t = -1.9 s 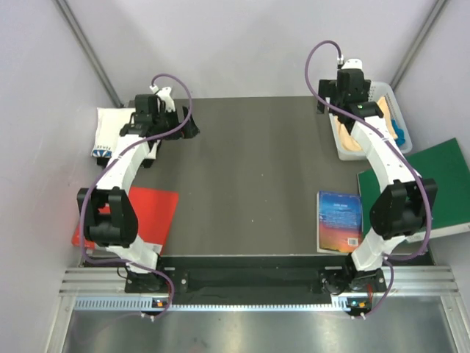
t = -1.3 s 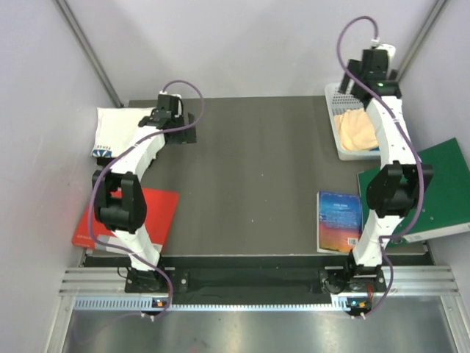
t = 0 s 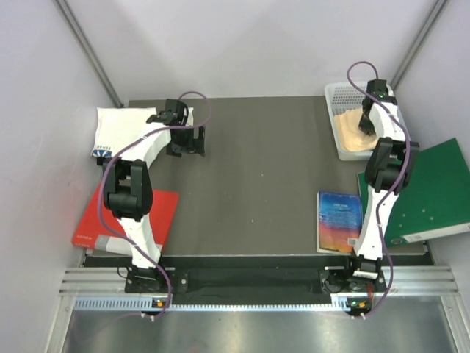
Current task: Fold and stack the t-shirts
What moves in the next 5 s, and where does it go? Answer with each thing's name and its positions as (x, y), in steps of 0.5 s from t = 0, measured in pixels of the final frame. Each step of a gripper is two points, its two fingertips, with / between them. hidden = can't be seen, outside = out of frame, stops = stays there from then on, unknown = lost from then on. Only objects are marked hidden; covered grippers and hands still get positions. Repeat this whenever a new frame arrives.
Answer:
pale yellow t-shirt: (364, 129) (361, 118) (319, 136) (277, 154) (255, 159) (258, 155) (260, 151) (262, 148) stops
robot's left gripper: (182, 156)/(204, 155) (178, 144)/(201, 142) (173, 136)/(197, 134) (170, 132)/(194, 129) (167, 129)/(191, 126) (209, 138)/(231, 139) (226, 157)/(246, 157) (236, 148)/(255, 145) (230, 149)/(249, 145) (217, 136)/(238, 133) (219, 146)/(238, 142)
robot's right gripper: (370, 135)/(370, 135) (373, 102)/(373, 102) (339, 54)/(339, 54) (243, 125)/(243, 125) (233, 144)/(233, 144) (270, 105)/(292, 104) (276, 139)/(300, 134) (262, 174)/(281, 165) (265, 169)/(265, 169) (271, 149)/(271, 149) (277, 139)/(277, 139)

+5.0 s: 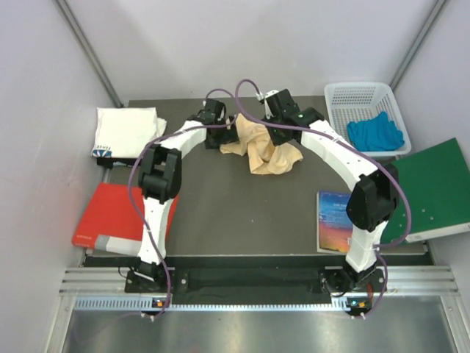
pale yellow t-shirt: (263, 146) (261, 147) (240, 136) (239, 146) (234, 148) (229, 149) stops
robot's left gripper: (220, 146)/(238, 142) (215, 139)/(215, 139) (172, 97)/(172, 97) (188, 102)/(188, 102) (185, 117)/(185, 117) (168, 122)/(187, 113) (170, 132)/(189, 123) (170, 134)/(190, 126) (175, 140)/(195, 132) (179, 145)/(199, 138) (184, 147)/(205, 141)
robot's right gripper: (277, 139)/(277, 139) (288, 138)/(288, 138) (307, 128)/(307, 128) (295, 117)/(296, 116) (283, 131)/(306, 128) (264, 161)/(270, 164) (256, 164)/(259, 167) (253, 168)/(258, 172) (257, 174)/(264, 179) (256, 172)/(257, 173) (256, 174)/(260, 176)

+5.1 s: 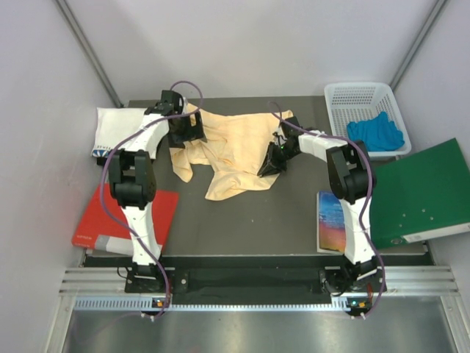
robot's left gripper: (186, 147)/(206, 141) (187, 151)/(208, 146) (185, 146)/(206, 140) (193, 135)/(212, 130) (182, 142)/(200, 137) (187, 134)/(199, 131) (188, 137)/(202, 133) (186, 135)/(193, 133) (179, 137)/(191, 133) (175, 130)/(187, 126) (184, 135)/(192, 132)
robot's right gripper: (258, 175)/(260, 176) (260, 171)/(260, 171) (268, 117)/(268, 117) (280, 110)/(280, 110) (281, 108)/(281, 108) (281, 113)/(281, 113) (281, 114)/(281, 114) (281, 116)/(281, 116) (280, 121)/(280, 121) stops

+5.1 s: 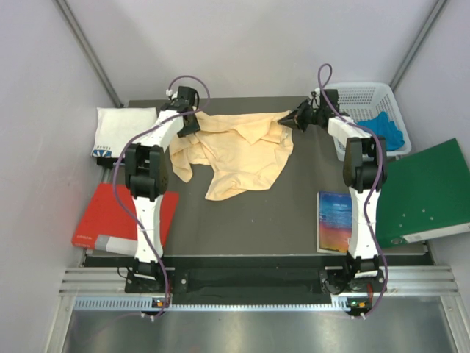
pale yellow t-shirt: (232, 149) (231, 149) (230, 147) (224, 139) (204, 142) (232, 159) (238, 167) (242, 171) stops
robot's left gripper: (185, 136)/(194, 133) (193, 138)/(193, 138) (171, 118)/(171, 118) (139, 104)/(139, 104) (86, 86)/(86, 86) (148, 112)/(148, 112) (174, 145)/(176, 144) (166, 132)/(184, 120) (164, 135)/(182, 124) (162, 137)/(181, 128) (164, 138)/(183, 129)
robot's right gripper: (278, 123)/(278, 123) (278, 125)/(278, 125) (288, 122)/(288, 122) (319, 91)/(319, 91) (321, 89)/(321, 89) (323, 54)/(323, 54) (286, 111)/(286, 112) (284, 99)/(295, 112) (287, 123)/(292, 129) (282, 126)/(287, 132) (285, 126)/(292, 132)

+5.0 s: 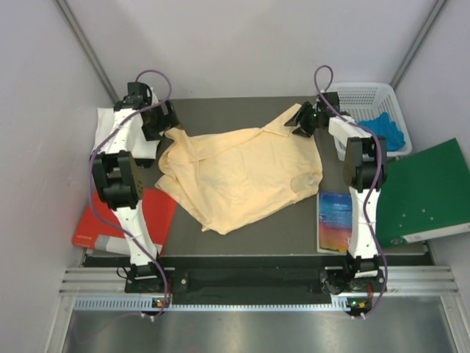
robot's left gripper: (164, 138)/(183, 129) (163, 138)/(183, 129) (163, 139)/(182, 130) (167, 146)/(186, 138) (170, 155)/(181, 151) (168, 163)/(179, 159) (174, 161)/(174, 161) (167, 149)/(167, 149) (159, 157)/(176, 150) (163, 162)/(177, 156) (171, 157)/(171, 157)
robot's right gripper: (285, 126)/(292, 132) (282, 127)/(288, 134) (278, 123)/(283, 128) stops

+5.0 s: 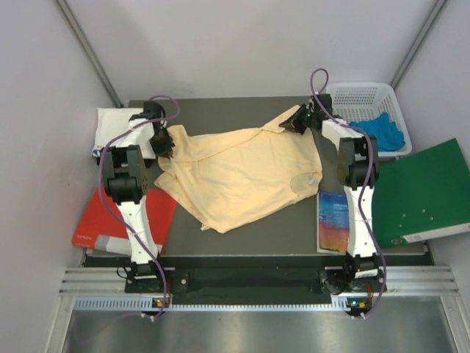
pale yellow t-shirt: (242, 171) (239, 168) (239, 168) (244, 156) (249, 149) (239, 158) (234, 158) (236, 149) (240, 127) (254, 117) (278, 137)
robot's left gripper: (171, 157)/(171, 157) (165, 135)/(166, 135) (166, 130)/(166, 130) (147, 75)/(147, 75) (106, 99)/(106, 99) (128, 54)/(128, 54) (165, 116)/(165, 116) (160, 87)/(160, 87) (157, 81)/(157, 81) (111, 44)/(111, 44) (83, 70)/(83, 70)
robot's right gripper: (280, 126)/(280, 126) (282, 121)/(282, 121) (283, 121)/(283, 121) (319, 61)/(319, 61) (389, 101)/(389, 101) (340, 37)/(340, 37) (298, 108)/(298, 108) (304, 55)/(304, 55) (307, 65)/(307, 65) (407, 29)/(407, 29) (446, 81)/(446, 81)

